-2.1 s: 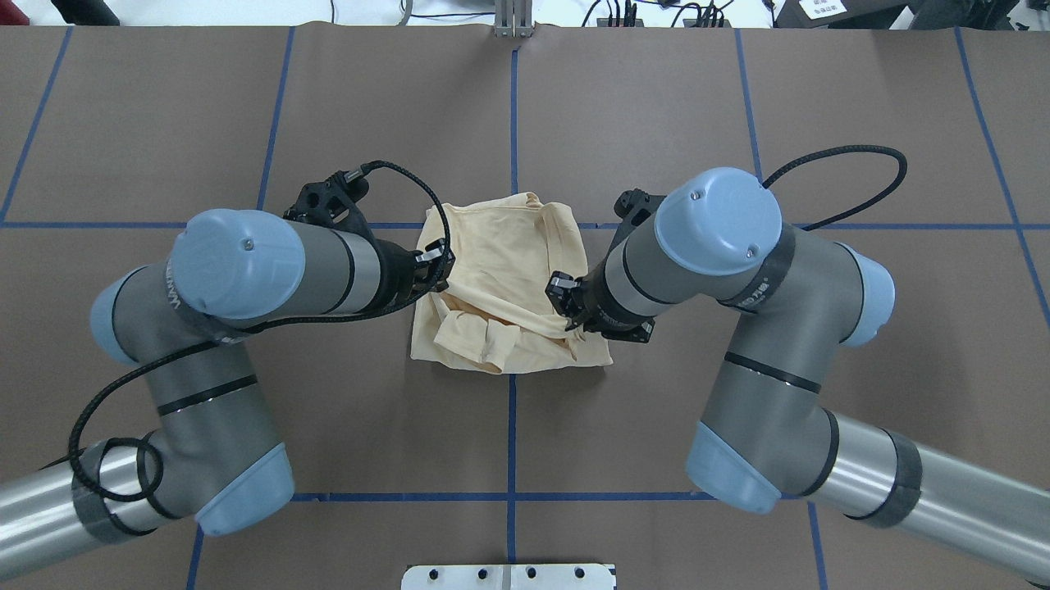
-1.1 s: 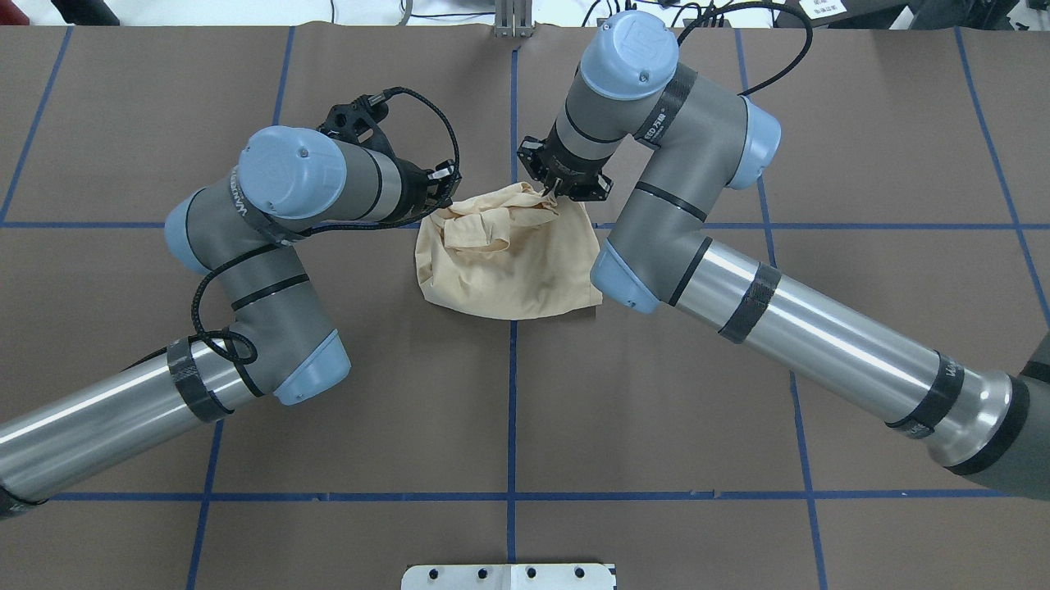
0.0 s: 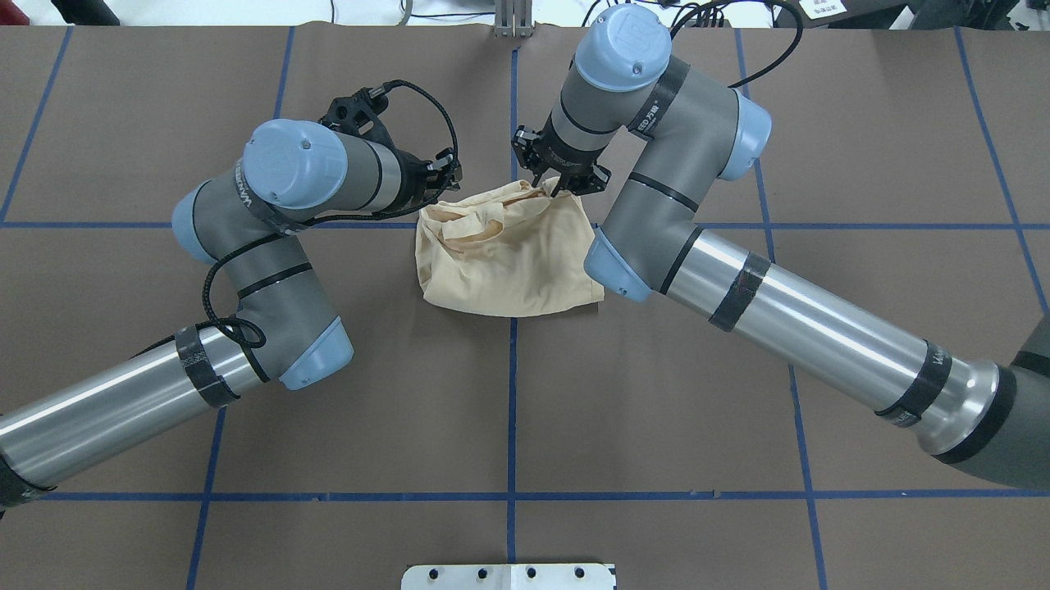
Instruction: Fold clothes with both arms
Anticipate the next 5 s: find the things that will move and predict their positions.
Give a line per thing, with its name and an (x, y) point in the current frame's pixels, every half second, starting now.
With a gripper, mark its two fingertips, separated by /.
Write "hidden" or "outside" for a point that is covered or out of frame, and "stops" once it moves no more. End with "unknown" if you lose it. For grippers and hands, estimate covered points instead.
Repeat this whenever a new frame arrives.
robot's left gripper: (428, 192)/(455, 176) (367, 172)/(417, 143) (314, 145)/(367, 117) (281, 131)/(334, 105) (278, 130)/(331, 104) (277, 129)/(331, 102) (268, 120)/(322, 92) (212, 109)/(271, 94) (125, 110)/(187, 111) (63, 95)/(129, 104) (25, 106)/(93, 121)
robot's right gripper: (533, 171)/(558, 184) (504, 147)/(560, 177) (477, 215)/(535, 233) (477, 252)/(537, 252) (465, 249)/(523, 243) (461, 208)/(517, 201) (454, 158)/(510, 151) (441, 146)/(502, 139) (565, 146)/(629, 140) (738, 120)/(805, 107) (845, 137)/(914, 121)

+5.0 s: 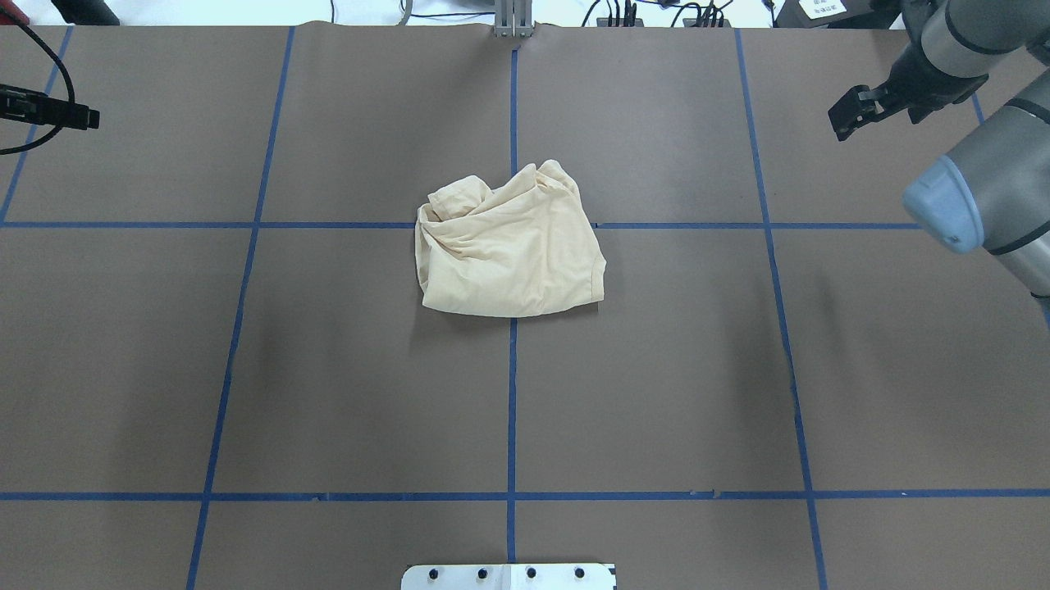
robot's left gripper: (27, 105)/(94, 121) outside/(19, 155) outside outside outside outside outside outside stops
robot's right gripper: (842, 136)/(910, 119) (957, 159)/(1033, 150) outside outside outside outside outside outside outside outside outside

